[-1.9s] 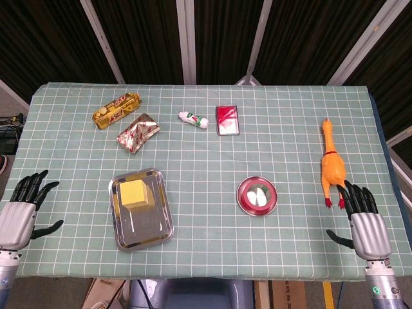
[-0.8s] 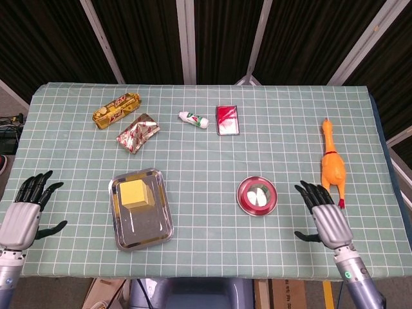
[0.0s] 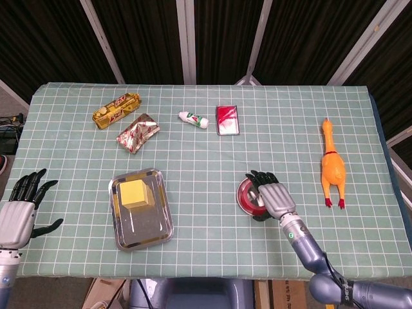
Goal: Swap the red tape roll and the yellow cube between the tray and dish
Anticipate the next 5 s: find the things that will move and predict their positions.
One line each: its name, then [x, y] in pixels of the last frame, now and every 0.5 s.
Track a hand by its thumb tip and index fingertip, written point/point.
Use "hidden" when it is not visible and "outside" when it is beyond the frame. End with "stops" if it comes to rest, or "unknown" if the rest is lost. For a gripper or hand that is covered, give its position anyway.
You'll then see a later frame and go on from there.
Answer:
red tape roll: [257, 195] [257, 195] [255, 195] [243, 183] [221, 175] [209, 176] stops
yellow cube: [134, 194] [134, 194] [134, 194] [134, 194] [134, 194] [134, 194] [134, 194] [134, 194] [134, 193] [140, 194] [153, 187]
left hand: [62, 220]/[57, 181] [62, 220]/[57, 181] [62, 219]/[57, 180] [60, 218]/[54, 179] [61, 216]/[56, 178] [64, 216]/[59, 178] [69, 220]/[67, 180] [92, 216]/[97, 178] [123, 213]/[133, 178] [137, 207]/[147, 180] [151, 201]/[160, 173]
right hand: [253, 217]/[247, 175] [257, 216]/[250, 176] [253, 213]/[247, 178] [241, 200]/[234, 167] [219, 192]/[212, 158] [220, 195]/[211, 154] [268, 210]/[263, 165] [311, 237]/[315, 190] [323, 241]/[332, 194] [323, 239]/[333, 191] [326, 236]/[341, 189]

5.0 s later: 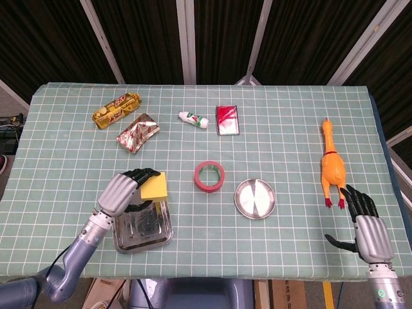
red tape roll: [209, 176] [209, 176] [209, 176] [209, 176] [209, 176] [209, 176] [209, 176] [210, 177] [212, 171] [160, 177] [136, 195]
yellow cube: [153, 187] [201, 212] [205, 216] stops
left hand: [151, 201]/[160, 173] [195, 224]/[210, 199] [199, 230]/[214, 204] [196, 229]/[212, 199] [201, 203]/[217, 172] [207, 194]/[223, 162] [207, 198]/[224, 163] [210, 196]/[225, 167] [214, 188]/[226, 162] [162, 194]/[174, 166] [137, 212]/[151, 183]
right hand: [326, 236]/[341, 189] [331, 234]/[348, 187] [333, 233]/[350, 187] [335, 232]/[355, 186] [337, 230]/[358, 185] [337, 231]/[356, 186] [336, 232]/[354, 187] [335, 232]/[354, 187] [333, 232]/[350, 187] stops

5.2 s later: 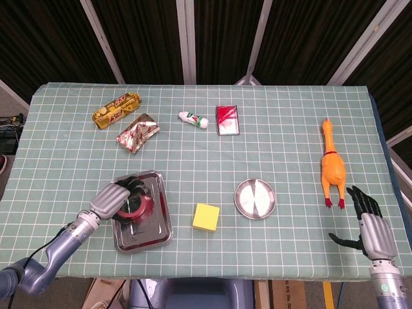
yellow cube: [206, 218] [206, 218] [206, 218] [206, 218] [206, 218] [206, 219] [223, 203] [252, 195] [259, 198] stops
left hand: [129, 221]/[145, 191] [115, 221]/[125, 184] [94, 218]/[94, 177] [82, 214]/[77, 175] [78, 211]/[72, 172] [78, 211]/[71, 172] [77, 210]/[70, 171] [80, 210]/[74, 172] [80, 210]/[73, 172] [79, 209]/[70, 171] [74, 215]/[68, 175]
right hand: [330, 234]/[347, 188] [316, 239]/[325, 191] [279, 243]/[276, 194] [228, 244]/[216, 197] [206, 241]/[195, 198] [205, 233]/[197, 197] [219, 217]/[216, 184] [248, 208]/[247, 176] [256, 207]/[254, 178] [254, 208]/[256, 165] [321, 216]/[335, 170]

